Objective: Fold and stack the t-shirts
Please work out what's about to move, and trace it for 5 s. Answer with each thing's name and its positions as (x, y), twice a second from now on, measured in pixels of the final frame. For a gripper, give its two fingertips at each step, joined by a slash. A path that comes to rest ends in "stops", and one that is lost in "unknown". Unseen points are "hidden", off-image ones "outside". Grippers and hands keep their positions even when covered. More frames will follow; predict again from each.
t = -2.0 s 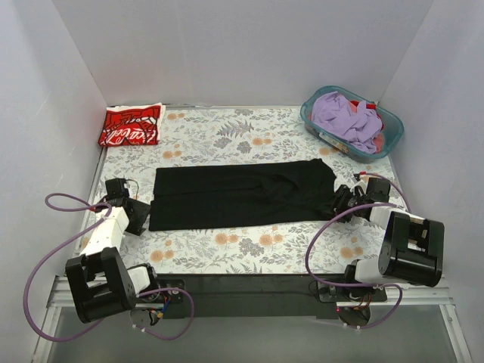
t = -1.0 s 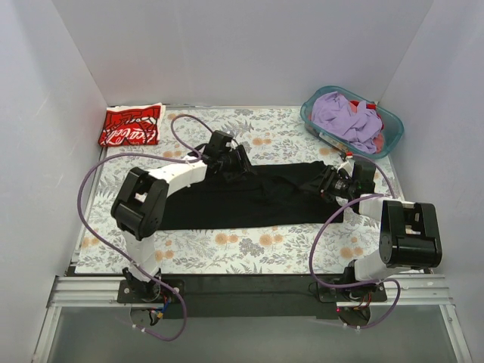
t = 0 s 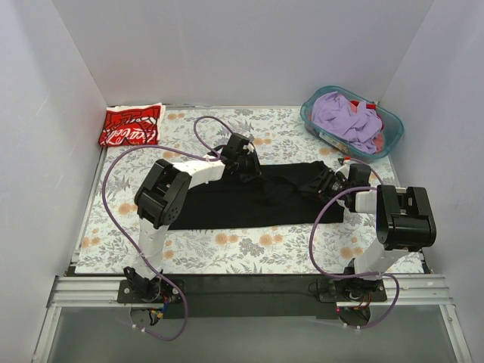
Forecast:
robot's right gripper: (299, 188)/(303, 192) (298, 182)/(300, 187) (296, 173)/(298, 176) (296, 182)/(298, 185) (295, 181)/(297, 185) (289, 180)/(291, 184) (287, 182)/(289, 185) (287, 179)/(290, 184) (290, 180)/(290, 180) (295, 173)/(295, 173) (300, 171)/(300, 171)

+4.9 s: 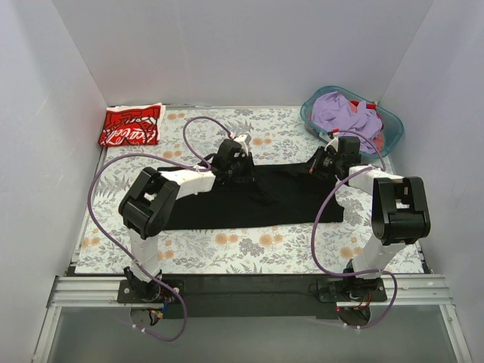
robot's left gripper: (259, 178)/(261, 178) (260, 178)/(262, 178) (260, 180)/(262, 181) (262, 184)/(265, 184) (257, 175)/(259, 175) (257, 179)/(259, 180) (258, 180)/(260, 181) (257, 179)/(259, 179) (258, 178)/(260, 179) (263, 180)/(265, 181) (276, 190)/(278, 191)
robot's right gripper: (298, 170)/(298, 170) (299, 174)/(299, 174) (303, 177)/(303, 177) (308, 179)/(308, 179) (306, 173)/(306, 173) (306, 174)/(306, 174) (309, 175)/(309, 175) (306, 171)/(307, 171) (280, 185)/(280, 185) (279, 191)/(279, 191) (280, 191)/(280, 191)

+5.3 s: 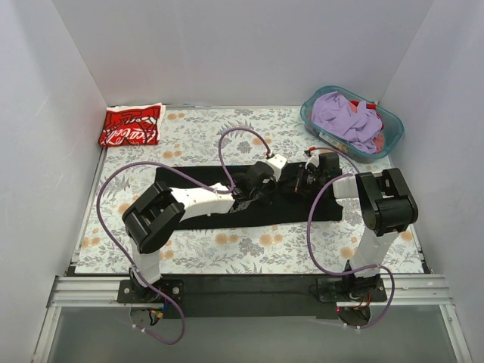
robot's left gripper: (272, 191)/(273, 192) (271, 183)/(273, 184) (273, 188)/(275, 189) (271, 198)/(273, 200) stops
robot's right gripper: (280, 191)/(280, 191) (276, 190)/(276, 191) (268, 192)/(268, 192) (277, 189)/(277, 189) (293, 184)/(296, 186) (293, 175)/(297, 178) (291, 173)/(294, 176) (292, 172)/(294, 175) (294, 172)/(294, 172) (301, 168)/(301, 168) (310, 180)/(310, 180)

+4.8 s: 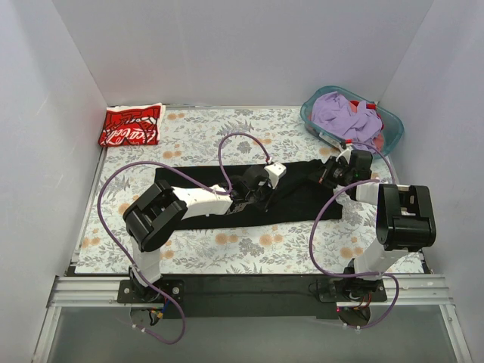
robot's left gripper: (271, 201)/(273, 202) (272, 202)/(273, 203) (271, 204)/(272, 206) (269, 198)/(278, 204) (269, 189)/(271, 190) (254, 195)/(257, 194) (271, 189)/(275, 189) (261, 196)/(263, 195) (250, 177)/(259, 175) (215, 177)/(226, 176) (207, 194)/(217, 192)
robot's right gripper: (308, 176)/(308, 176) (312, 181)/(312, 181) (314, 189)/(314, 189) (314, 187)/(316, 188) (294, 173)/(296, 175) (299, 184)/(300, 185) (299, 184)/(300, 185) (299, 185)/(300, 186) (303, 178)/(305, 179) (301, 198)/(306, 200) (288, 185)/(293, 187)

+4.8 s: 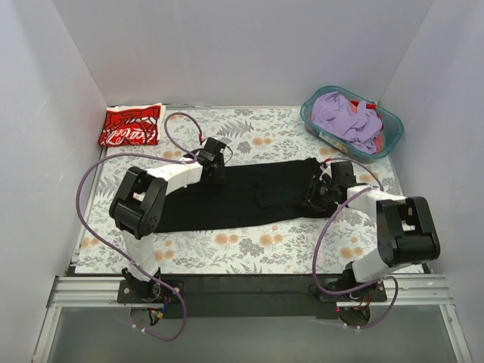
black t-shirt: (243, 196) (238, 209) (249, 212) (249, 211) (251, 205) (253, 202) (253, 202) (254, 195) (256, 184) stops
robot's left gripper: (211, 182)/(221, 181) (215, 214)/(225, 210) (225, 208)/(234, 201) (236, 182)/(242, 180) (239, 178)/(245, 175) (226, 167)/(242, 159) (230, 199)/(242, 196) (236, 202)/(246, 200) (238, 184)/(252, 180) (216, 214)/(237, 209) (208, 241)/(229, 236)
robot's right gripper: (295, 204)/(300, 206) (278, 155)/(283, 156) (273, 147)/(278, 148) (274, 175)/(278, 176) (271, 158)/(274, 158) (280, 154)/(285, 154) (277, 201)/(283, 200) (272, 204)/(278, 202) (272, 181)/(279, 179) (290, 225)/(305, 223) (294, 245)/(303, 245)

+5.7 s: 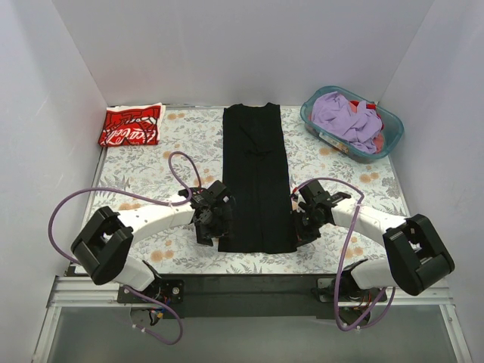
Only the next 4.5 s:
black t-shirt: (256, 181) (256, 181) (256, 183) (251, 196) (248, 182) (247, 172) (247, 168) stops
robot's left gripper: (213, 245)/(233, 240) (217, 247)/(228, 244) (222, 249)/(225, 248) (220, 267)/(223, 267) (221, 212)/(223, 211) (215, 192)/(217, 191) (214, 181)/(216, 181) (215, 181)/(217, 180) (207, 178)/(224, 172) (233, 193)/(238, 192)
robot's right gripper: (292, 246)/(292, 246) (292, 246)/(292, 246) (292, 246)/(292, 246) (294, 257)/(294, 257) (278, 203)/(278, 203) (283, 179)/(283, 179) (282, 172)/(282, 172) (281, 171)/(281, 171) (281, 171)/(287, 171) (264, 183)/(264, 183)

